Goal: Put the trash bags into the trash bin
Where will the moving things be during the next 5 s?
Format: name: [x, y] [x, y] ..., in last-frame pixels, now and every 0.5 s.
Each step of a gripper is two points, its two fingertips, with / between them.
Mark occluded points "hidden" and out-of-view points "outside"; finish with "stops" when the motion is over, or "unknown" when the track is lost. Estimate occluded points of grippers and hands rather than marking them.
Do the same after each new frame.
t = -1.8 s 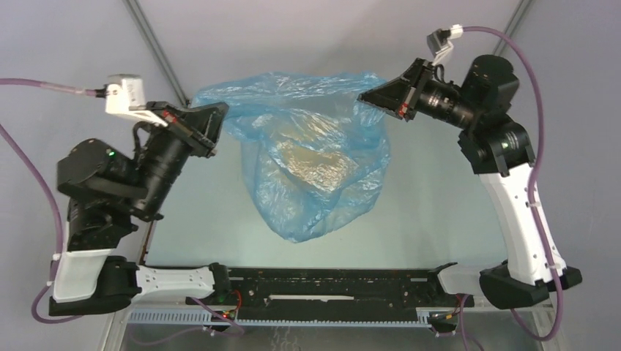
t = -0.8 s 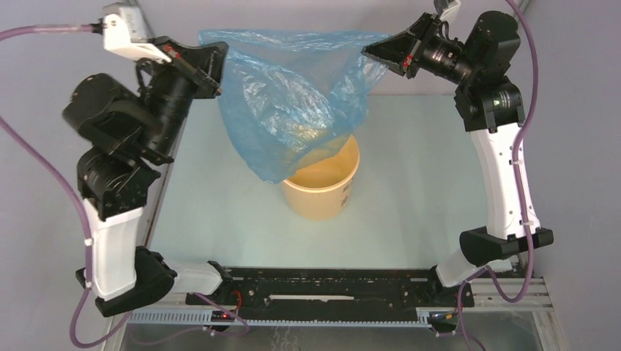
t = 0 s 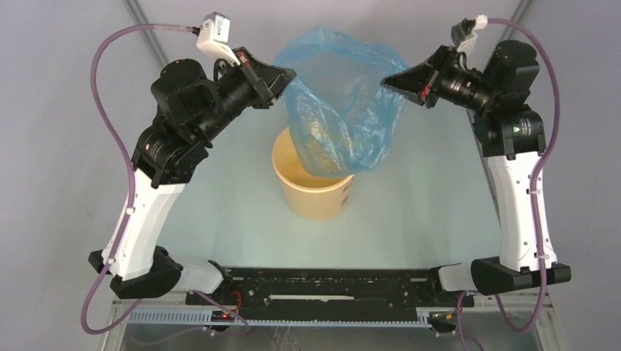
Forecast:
blue plastic trash bag: [342, 101] [318, 115] [316, 136] [324, 138] [332, 138] [326, 146] [319, 154] [319, 154] [311, 152] [303, 150] [305, 147]
robot's left gripper: [294, 71]/[294, 71] [260, 86]/[260, 86] [244, 101]/[268, 92] [185, 113]/[209, 92] [284, 134]/[300, 121] [299, 150]/[315, 141] [294, 150]/[311, 144] [281, 127]/[307, 120] [242, 136]/[268, 127] [238, 152]/[264, 143] [239, 155]/[263, 145]
robot's right gripper: [384, 80]/[384, 80] [355, 101]/[355, 101] [381, 105]/[381, 105] [384, 101]/[384, 101] [380, 105]/[380, 105] [354, 126]/[354, 126] [332, 143]/[332, 143] [345, 134]/[345, 134] [312, 138]/[312, 138] [318, 162]/[318, 162] [321, 163]/[321, 163]

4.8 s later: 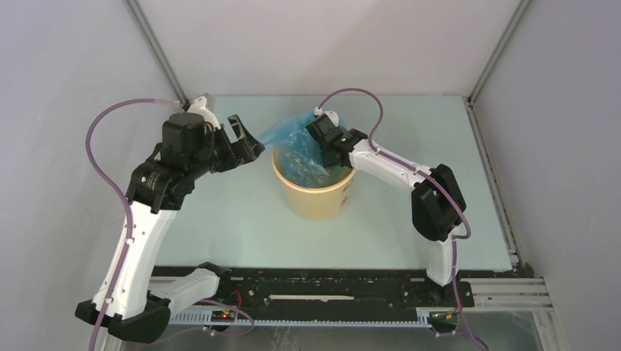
robot's left gripper: [237, 155]/[262, 146] [251, 153]/[263, 134] [265, 150]/[273, 133] [262, 144]/[262, 144] [265, 151]/[265, 151] [259, 159]/[259, 159] [262, 160]/[262, 160] [269, 163]/[269, 163] [264, 162]/[264, 162] [272, 164]/[272, 164] [274, 166]/[274, 166]
robot's right gripper: [322, 163]/[322, 163] [318, 156]/[318, 156] [319, 148]/[319, 148] [309, 146]/[309, 146] [316, 131]/[316, 131] [315, 125]/[315, 125] [311, 175]/[311, 175] [314, 179]/[314, 179] [326, 164]/[326, 164] [305, 137]/[305, 137] [298, 163]/[298, 163]

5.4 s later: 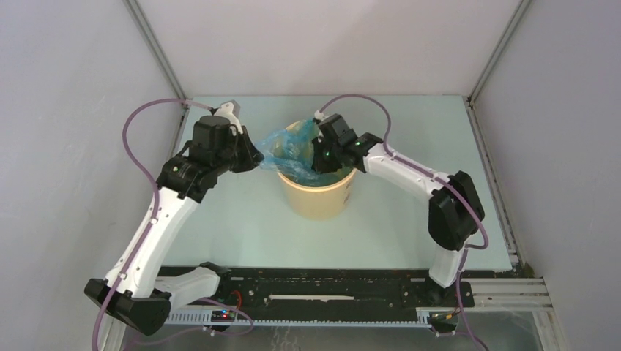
blue plastic trash bag: [302, 153] [306, 148] [308, 149] [305, 149] [304, 149] [311, 149] stops
robot's left gripper: [262, 156]/[262, 156] [257, 151]/[257, 151] [262, 150]/[262, 150] [265, 149]/[265, 149] [264, 151]/[264, 151] [261, 146]/[261, 146] [265, 141]/[265, 141] [268, 141]/[268, 141] [268, 138]/[268, 138] [268, 137]/[268, 137] [273, 151]/[273, 151]
robot's right gripper: [313, 170]/[313, 170] [330, 156]/[330, 156] [341, 141]/[352, 142] [319, 142]/[340, 130] [308, 146]/[323, 131] [330, 118]/[330, 118] [345, 118]/[345, 119] [343, 122]/[350, 124] [342, 119]/[342, 119] [348, 117]/[348, 117] [348, 136]/[348, 136]

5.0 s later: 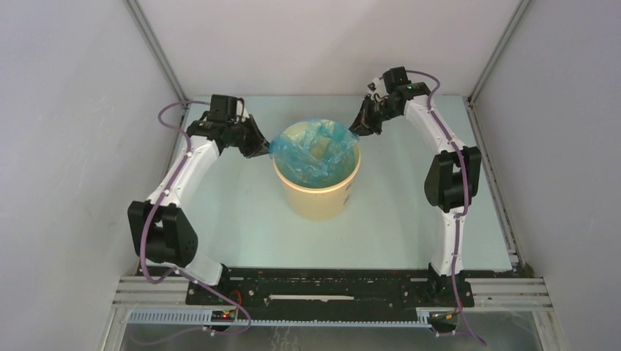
robot's left gripper: [273, 150]/[273, 150] [273, 165]/[273, 165] [273, 166]/[273, 166] [273, 165]/[273, 165] [273, 163]/[273, 163] [272, 163]/[272, 163] [266, 166]/[272, 163] [232, 168]/[253, 155] [280, 145]/[308, 147] [307, 147]/[332, 162] [308, 157]/[328, 172]
robot's right gripper: [348, 135]/[348, 135] [361, 118]/[376, 125] [327, 151]/[343, 161] [327, 157]/[340, 167] [331, 162]/[337, 166] [355, 148]/[355, 148] [359, 181]/[359, 181] [360, 183]/[360, 183] [360, 183]/[360, 183] [366, 179]/[367, 179] [362, 155]/[372, 164]

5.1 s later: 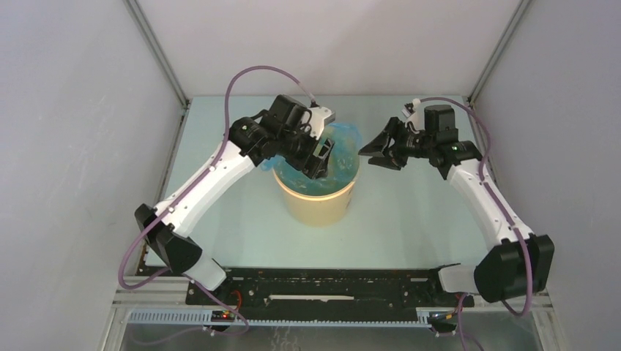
robot's left gripper: [308, 161]/[326, 174] [292, 158]/[315, 174] [295, 157]/[315, 172] [297, 155]/[309, 167] [299, 160]/[301, 163] [307, 177]/[307, 177] [310, 218]/[310, 218] [309, 221]/[309, 221] [295, 213]/[314, 228] [235, 155]/[251, 140] [264, 171]/[265, 156]
robot's right gripper: [360, 152]/[369, 160] [358, 140]/[364, 146] [360, 142]/[361, 143] [359, 141]/[359, 141] [358, 140]/[358, 140] [363, 138]/[363, 138] [366, 146]/[366, 146] [367, 155]/[367, 155] [362, 162]/[362, 162] stops

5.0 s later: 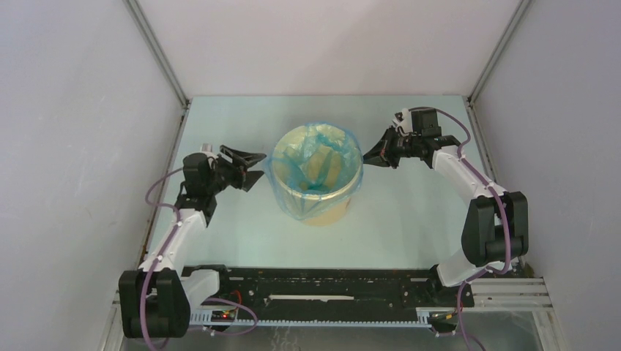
robot's left gripper: [263, 171]/[264, 156] [273, 166]/[273, 166] [275, 180]/[275, 180] [274, 180]/[274, 179] [275, 182]/[277, 181] [278, 184]/[280, 182] [281, 184]/[282, 183] stops
robot's right gripper: [360, 160]/[360, 160] [360, 160]/[360, 160] [359, 168]/[359, 168] [361, 168]/[363, 169] [361, 119]/[377, 122] [305, 181]/[324, 173] [310, 190]/[329, 182] [308, 193]/[326, 186] [304, 171]/[324, 165] [299, 179]/[302, 178] [300, 189]/[310, 186]

